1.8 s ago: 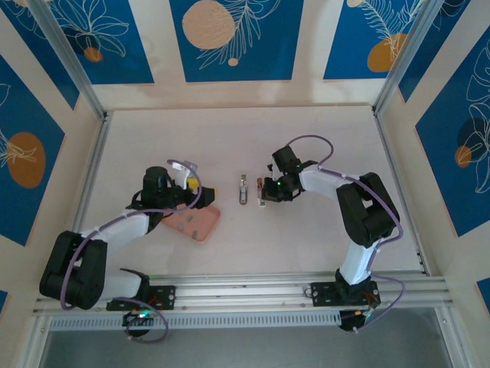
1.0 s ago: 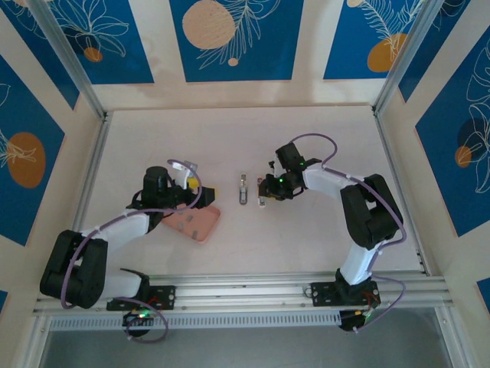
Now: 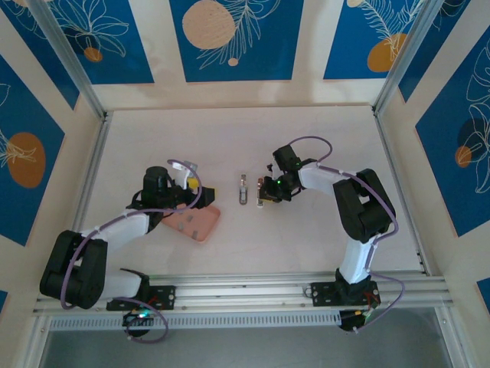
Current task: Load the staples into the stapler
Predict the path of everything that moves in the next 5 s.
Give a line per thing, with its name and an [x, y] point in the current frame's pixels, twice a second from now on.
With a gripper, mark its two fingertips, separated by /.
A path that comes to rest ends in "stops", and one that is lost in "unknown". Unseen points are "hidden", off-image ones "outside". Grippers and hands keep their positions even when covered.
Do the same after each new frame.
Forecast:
strip of staples: [260, 196] [260, 194] [268, 204] [276, 214] [278, 216] [279, 216] [279, 216] [279, 216] [279, 216] [277, 213] [273, 205]
robot's right gripper: [261, 198]/[263, 199] [260, 195]/[262, 195] [269, 200]/[270, 201] [277, 212]/[278, 213] [279, 214]/[282, 216] [279, 211]/[286, 213] [280, 219]/[289, 222] [277, 211]/[285, 214] [277, 211]/[284, 213] [279, 214]/[283, 215] [281, 209]/[284, 210]

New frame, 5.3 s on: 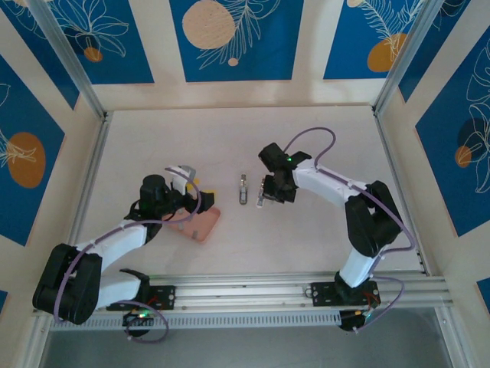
pink stapler: [262, 193] [262, 193] [262, 193] [262, 193] [262, 193] [262, 193] [262, 193] [262, 193] [264, 196] [269, 200] [269, 201]
strip of staples: [271, 200] [263, 198] [260, 198] [260, 198] [260, 199] [260, 199] [260, 199] [260, 201] [262, 204] [268, 207] [269, 208]
robot's right gripper: [273, 197]/[275, 198] [262, 194]/[265, 194] [261, 195]/[263, 195] [260, 196]/[263, 196] [260, 196]/[263, 197] [259, 196]/[263, 197] [258, 195]/[264, 196] [257, 197]/[265, 199] [259, 201]/[265, 202] [265, 205]/[272, 206] [265, 205]/[272, 205]

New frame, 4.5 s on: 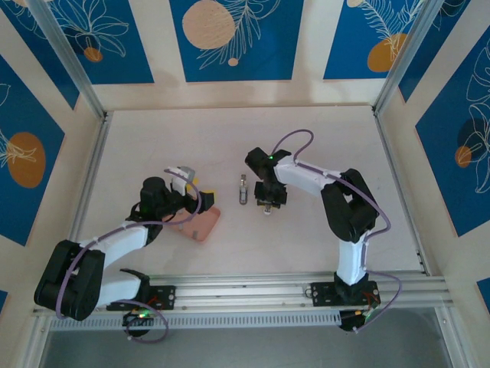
strip of staples: [268, 207] [269, 208] [269, 208] [269, 208] [269, 208] [269, 208] [269, 209] [269, 209] [269, 209] [271, 209] [280, 209]
robot's right gripper: [265, 205]/[272, 206] [265, 205]/[272, 205] [267, 205]/[272, 205] [267, 205]/[271, 205] [266, 205]/[271, 205] [268, 206]/[272, 207] [267, 205]/[271, 206] [267, 206]/[271, 207] [268, 206]/[270, 207] [270, 207]/[272, 207] [279, 205]/[281, 205]

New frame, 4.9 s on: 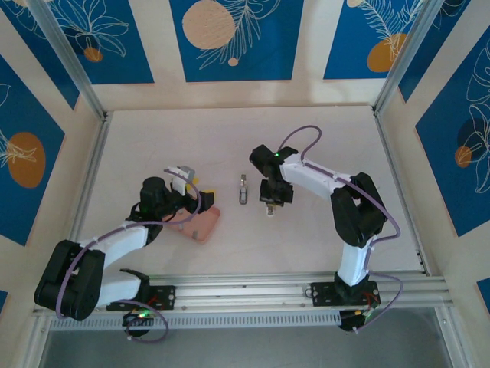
strip of staples: [273, 207] [308, 219] [307, 223] [305, 226] [305, 226] [305, 226] [304, 225] [302, 225] [291, 218] [274, 206] [270, 205]
robot's right gripper: [274, 204]/[276, 204] [307, 216]/[309, 216] [310, 222]/[312, 222] [299, 222]/[305, 222] [298, 217]/[306, 218] [301, 222]/[310, 224] [303, 222]/[310, 224] [304, 223]/[307, 223] [286, 203]/[289, 204] [270, 198]/[273, 198] [269, 201]/[272, 201]

